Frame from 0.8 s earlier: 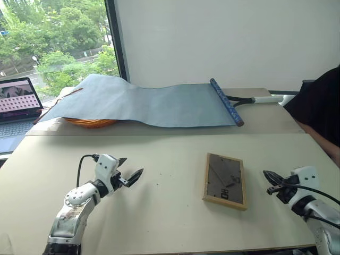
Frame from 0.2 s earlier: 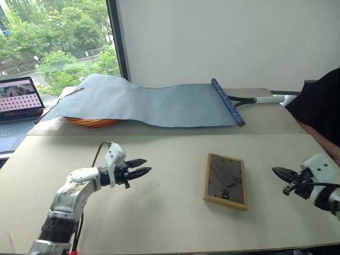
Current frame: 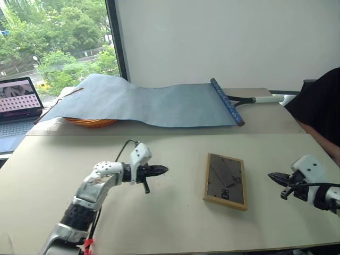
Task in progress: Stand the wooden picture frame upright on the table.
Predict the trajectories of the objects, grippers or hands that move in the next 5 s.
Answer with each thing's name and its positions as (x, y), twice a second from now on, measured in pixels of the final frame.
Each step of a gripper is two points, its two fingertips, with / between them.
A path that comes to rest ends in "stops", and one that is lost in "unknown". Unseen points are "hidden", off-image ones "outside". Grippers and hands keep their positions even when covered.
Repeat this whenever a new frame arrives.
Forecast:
wooden picture frame: (225, 181) (217, 180) (192, 185) (177, 188) (179, 189) (181, 188) (174, 180) (166, 173) (172, 174) (173, 174) (168, 167)
left gripper: (169, 169)/(167, 168) (191, 183)/(189, 181) (163, 186)/(161, 184) (142, 181)/(140, 179) (151, 194)/(150, 194) (168, 199)/(159, 206) (164, 190)/(157, 196) (161, 182)/(155, 186) (168, 182)/(163, 185) (168, 180)/(163, 183) (163, 174)/(159, 177)
right gripper: (268, 175)/(269, 174) (238, 176)/(239, 174) (208, 178)/(209, 176) (195, 180)/(196, 178) (200, 184)/(202, 182) (204, 186)/(206, 184) (201, 175)/(204, 170) (197, 164)/(202, 156) (176, 172)/(182, 158) (168, 180)/(176, 158) (207, 158)/(216, 135)

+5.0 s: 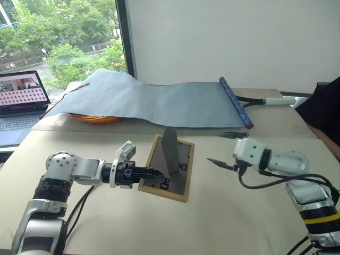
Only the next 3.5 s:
wooden picture frame: (168, 167) (171, 168) (174, 161) (183, 143) (192, 130) (188, 144) (193, 146) (190, 146)
left gripper: (163, 174)/(159, 177) (167, 174)/(162, 177) (151, 163)/(146, 167) (140, 161)/(135, 160) (140, 171)/(135, 161) (144, 176)/(138, 165) (146, 175)/(139, 163) (139, 169)/(124, 157)
right gripper: (207, 158)/(216, 135) (191, 140)/(189, 159) (193, 140)/(191, 155) (192, 144)/(193, 150) (188, 153)/(192, 151) (185, 165)/(191, 163) (189, 177)/(193, 167) (223, 177)/(238, 164)

